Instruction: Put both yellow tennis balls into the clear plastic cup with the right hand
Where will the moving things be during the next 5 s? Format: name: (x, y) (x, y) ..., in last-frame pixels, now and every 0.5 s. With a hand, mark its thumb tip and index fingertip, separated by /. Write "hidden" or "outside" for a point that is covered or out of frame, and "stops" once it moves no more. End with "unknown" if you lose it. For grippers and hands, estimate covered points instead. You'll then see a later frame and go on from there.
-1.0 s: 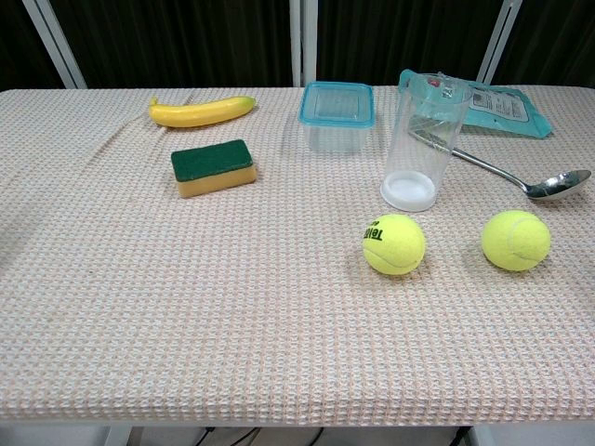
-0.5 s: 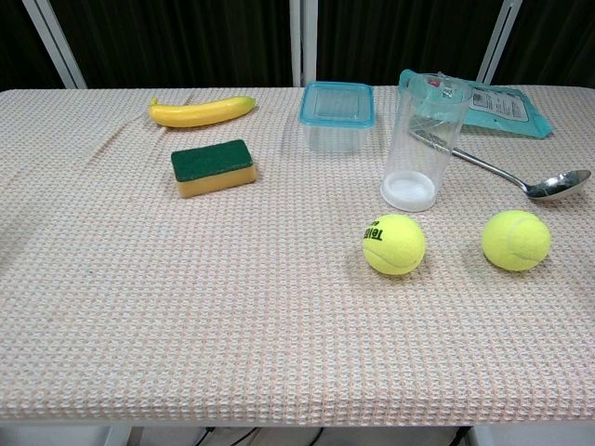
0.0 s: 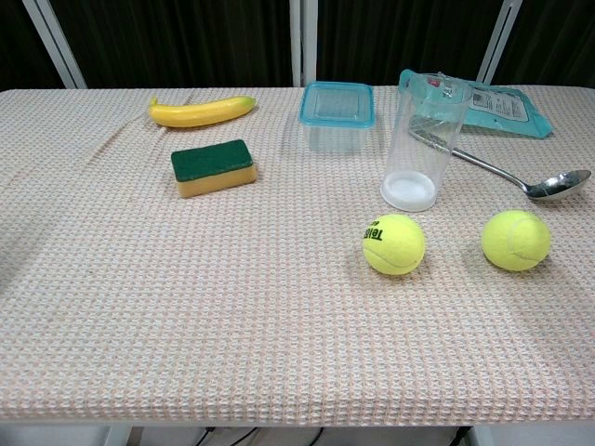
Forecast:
yellow tennis ball: (515, 241) (515, 241) (525, 196) (536, 92) (477, 34) (438, 96) (414, 177) stops
yellow tennis ball with black lettering: (393, 244) (393, 244) (393, 244) (393, 244) (393, 244) (393, 244) (393, 244) (393, 244) (390, 228) (382, 186) (406, 13)
right robot hand: outside (531, 272)/(474, 177) (514, 234)/(470, 169) (511, 135)/(491, 84) (456, 75)/(433, 23) (436, 99)/(403, 30) (424, 150)/(362, 53) (424, 252)/(327, 143) (431, 268)/(353, 190) (408, 221)/(349, 156) (416, 54)/(372, 0)

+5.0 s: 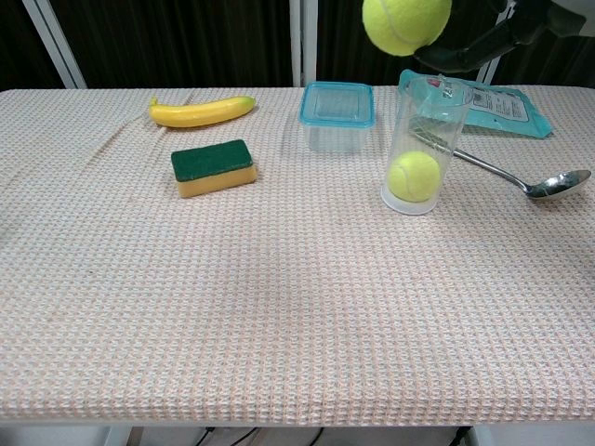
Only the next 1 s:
yellow tennis ball with black lettering: (406, 13) (460, 43) (441, 88)
right robot hand: (416, 54)/(372, 0) (464, 75)/(431, 17) (456, 102)/(416, 22)

